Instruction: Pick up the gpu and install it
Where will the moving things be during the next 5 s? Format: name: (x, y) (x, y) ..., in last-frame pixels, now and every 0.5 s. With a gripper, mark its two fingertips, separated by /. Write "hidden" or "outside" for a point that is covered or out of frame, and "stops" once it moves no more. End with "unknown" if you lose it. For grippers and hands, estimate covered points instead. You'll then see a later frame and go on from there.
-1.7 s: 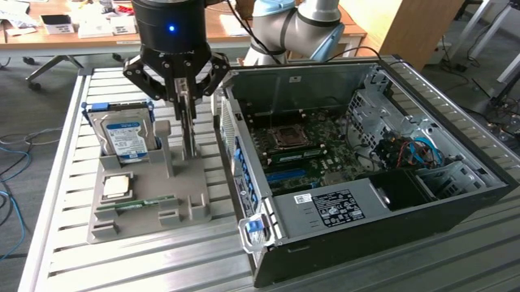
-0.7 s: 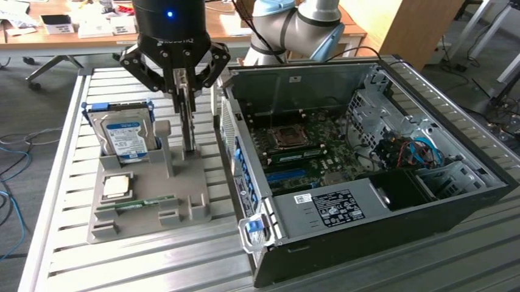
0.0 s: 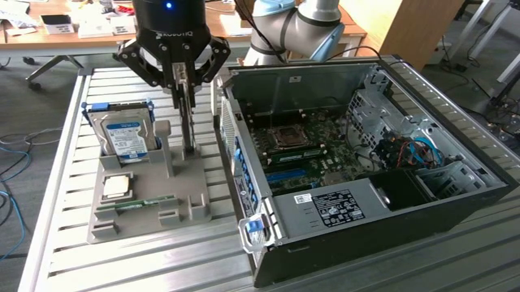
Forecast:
graphics card: (184, 107) (184, 103) (184, 100) (184, 99) (185, 99) (185, 98) (186, 97) (187, 97) (189, 97) stops
gripper: (190, 104)/(178, 105) (190, 100)/(177, 101) (189, 97)/(177, 98) (189, 95)/(177, 96) (189, 94)/(177, 95) (190, 94)/(177, 95) (191, 94)/(179, 95) (193, 94)/(180, 95) (194, 94)/(181, 95) stops

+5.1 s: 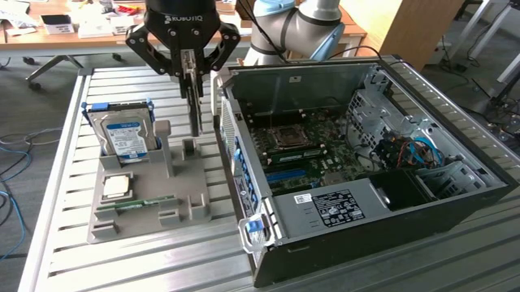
graphics card: (193, 97) (195, 96) (197, 96) (199, 96) (201, 95) (204, 95) (207, 95) (211, 95) (214, 94) (219, 94) (223, 93)
gripper: (197, 94)/(185, 94) (199, 93)/(187, 94) (201, 93)/(189, 94) (204, 93)/(191, 94) (206, 93)/(194, 94) (208, 93)/(196, 93) (211, 92)/(199, 93) (214, 92)/(202, 93) (218, 92)/(206, 93) (221, 91)/(210, 92) (225, 91)/(213, 92)

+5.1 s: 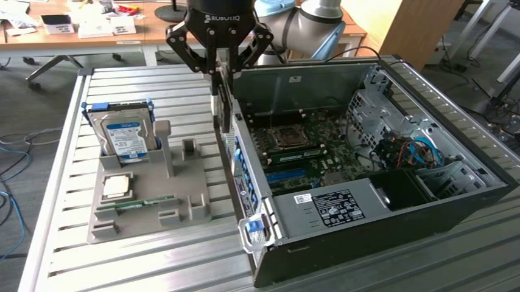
graphics card: (224, 93) (228, 93) (232, 92) (236, 92) (240, 92) (244, 92) (248, 91) (251, 91) (254, 90) (258, 90) (261, 90)
gripper: (226, 91)/(214, 92) (230, 91)/(219, 91) (234, 90)/(223, 91) (238, 90)/(226, 91) (241, 89)/(230, 90) (245, 89)/(233, 90) (248, 89)/(236, 89) (251, 88)/(240, 89) (254, 88)/(243, 89) (258, 88)/(247, 88) (262, 87)/(251, 88)

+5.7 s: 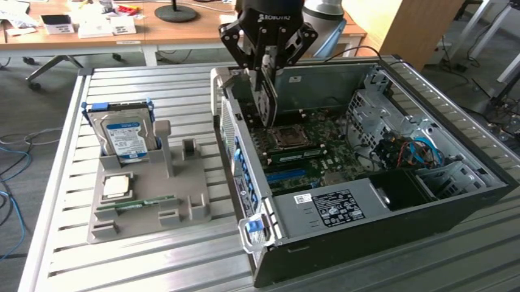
graphics card: (266, 89) (269, 89) (272, 89) (275, 89) (279, 88) (283, 88) (287, 87) (290, 87) (294, 87) (297, 86) (300, 86)
gripper: (266, 87)/(256, 87) (270, 86)/(259, 87) (273, 86)/(263, 87) (277, 86)/(266, 87) (280, 85)/(270, 86) (284, 85)/(273, 86) (288, 85)/(277, 85) (292, 84)/(281, 85) (295, 84)/(285, 85) (298, 84)/(288, 84) (302, 84)/(292, 84)

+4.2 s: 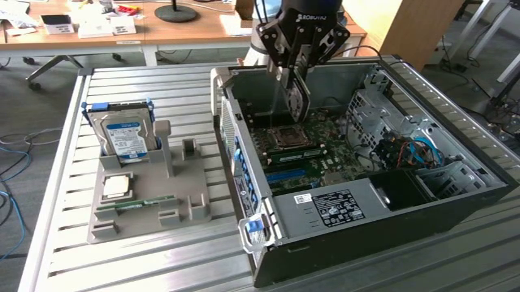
graphics card: (296, 87) (299, 86) (302, 86) (305, 85) (308, 85) (310, 85) (314, 84) (317, 84) (321, 84) (325, 83) (328, 83)
gripper: (296, 84)/(286, 85) (300, 84)/(290, 84) (303, 83)/(293, 84) (305, 83)/(296, 84) (309, 83)/(299, 84) (312, 83)/(302, 83) (315, 82)/(305, 83) (318, 82)/(309, 83) (322, 82)/(313, 82) (326, 81)/(316, 82) (331, 81)/(321, 82)

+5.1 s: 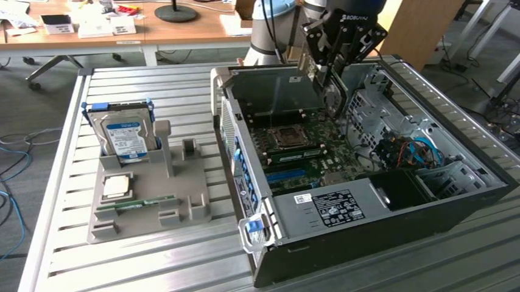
graphics card: (329, 83) (332, 82) (335, 82) (336, 82) (337, 82) (339, 82) (342, 81) (345, 81) (347, 81) stops
gripper: (332, 81)/(322, 82) (336, 81)/(326, 81) (339, 80)/(329, 81) (339, 80)/(330, 81) (339, 80)/(330, 81) (343, 80)/(334, 81) (346, 80)/(337, 80) (349, 79)/(340, 80) (351, 79)/(342, 80) (353, 79)/(344, 80) (355, 79)/(347, 80)

